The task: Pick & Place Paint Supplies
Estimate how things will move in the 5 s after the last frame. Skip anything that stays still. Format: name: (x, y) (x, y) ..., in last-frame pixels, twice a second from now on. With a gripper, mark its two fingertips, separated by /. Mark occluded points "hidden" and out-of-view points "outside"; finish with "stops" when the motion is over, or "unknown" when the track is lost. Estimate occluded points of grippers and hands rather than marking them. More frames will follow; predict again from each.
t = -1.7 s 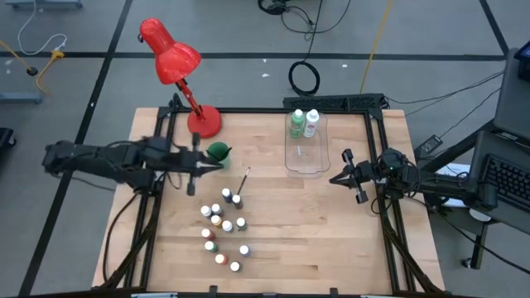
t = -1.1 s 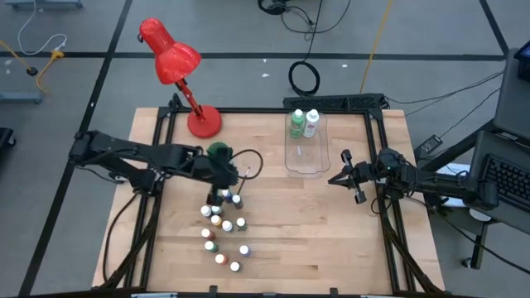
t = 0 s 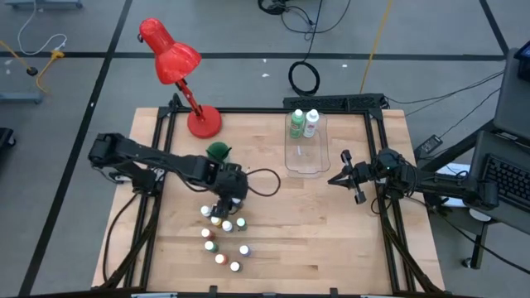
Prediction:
black paint bottle with white cap: (238, 202) hidden hidden hidden hidden hidden hidden hidden hidden hidden (292, 147)
robot's left gripper: (241, 189)/(236, 204) (240, 191)/(235, 205) (239, 195)/(237, 200) (255, 175)/(254, 181) (289, 135)/(290, 140) (295, 132)/(296, 137) (294, 136)/(295, 141) (294, 135)/(295, 141) (295, 137)/(296, 144) (294, 138)/(296, 145) (265, 139)/(266, 147)

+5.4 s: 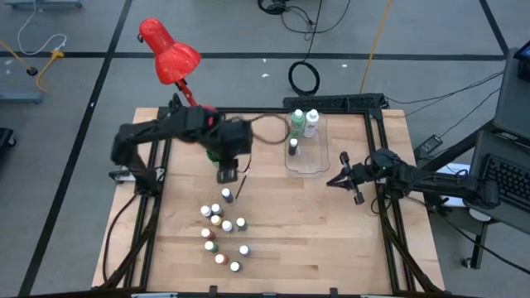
robot's left gripper: (236, 154)/(237, 163) (229, 176)/(230, 185) (226, 186)/(226, 195) (226, 185)/(226, 198) (226, 185)/(226, 198) (226, 185)/(226, 197) (226, 190)/(226, 195) (252, 171)/(251, 177) (299, 140)/(299, 145) (303, 138)/(302, 143) (303, 137)/(303, 142)
robot's right gripper: (327, 184)/(327, 183) (327, 184)/(326, 184) (326, 181)/(325, 180) (326, 181)/(325, 180) (325, 181)/(325, 180) (325, 181)/(325, 180) (325, 181)/(325, 180) (325, 177)/(324, 176) (330, 193)/(330, 192) stops

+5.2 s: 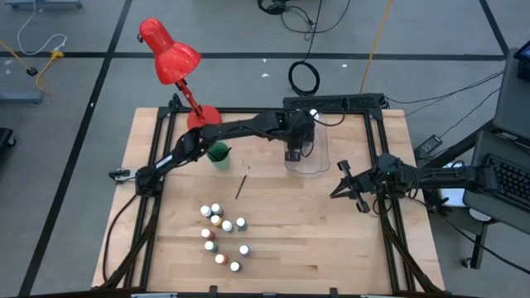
robot's left gripper: (302, 135)/(302, 140) (302, 136)/(302, 143) (304, 132)/(304, 140) (307, 130)/(307, 138) (269, 135)/(271, 143) (238, 156)/(238, 157) (230, 159)/(230, 159) (226, 152)/(227, 152) stops
robot's right gripper: (331, 197)/(330, 196) (331, 197)/(330, 196) (331, 197)/(330, 196) (330, 197)/(330, 196) (330, 198)/(330, 197) (330, 198)/(329, 197) (330, 197)/(329, 197) (325, 183)/(325, 182) (278, 199)/(278, 198) (258, 247)/(250, 237) (246, 258)/(236, 247)

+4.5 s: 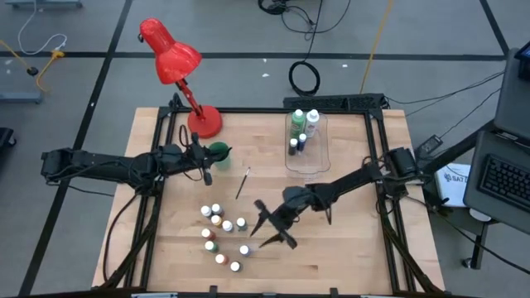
purple paint bottle with white cap: (245, 251) (245, 251) (245, 251) (246, 248) (279, 203) (309, 158) (313, 145) stops
robot's right gripper: (258, 247)/(250, 237) (246, 258)/(236, 247) (244, 255)/(236, 245) (244, 254)/(240, 249) (269, 209)/(266, 202) (312, 147)/(315, 141) (312, 142)/(313, 137) (305, 140)/(307, 135) (306, 143)/(308, 137) (305, 135)/(309, 127) (289, 181)/(286, 170)

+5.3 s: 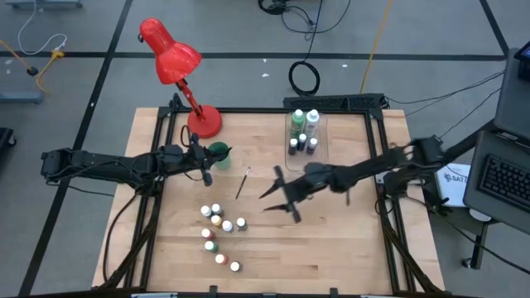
dark green paint bottle with white cap: (242, 224) (242, 224) (242, 224) (242, 224) (244, 229) (265, 213) (298, 176) (317, 150) (314, 151) (318, 154) (317, 155)
robot's right gripper: (263, 207)/(259, 196) (244, 224)/(238, 209) (243, 229)/(238, 214) (241, 230)/(236, 216) (240, 228)/(236, 218) (255, 229)/(251, 223) (315, 153)/(317, 146) (316, 144)/(317, 139) (311, 150)/(312, 144) (316, 152)/(316, 146) (315, 153)/(314, 148)

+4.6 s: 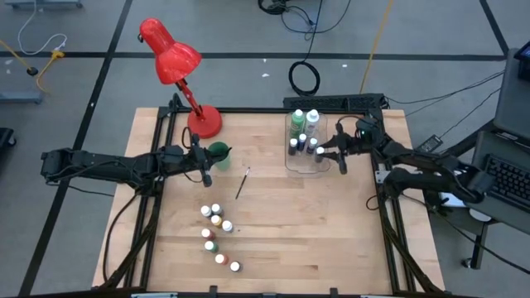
robot's left gripper: (226, 154)/(226, 155) (226, 154)/(226, 155) (226, 154)/(226, 155) (226, 154)/(226, 155) (226, 154)/(226, 155) (226, 154)/(227, 155) (226, 154)/(227, 155) (226, 155)/(227, 156) (231, 173)/(231, 173) (229, 214)/(228, 217) (229, 217)/(226, 234)
robot's right gripper: (317, 151)/(317, 146) (313, 152)/(313, 146) (312, 150)/(313, 143) (312, 145)/(313, 136) (330, 139)/(330, 132) (329, 164)/(328, 163) (327, 170)/(327, 170) stops

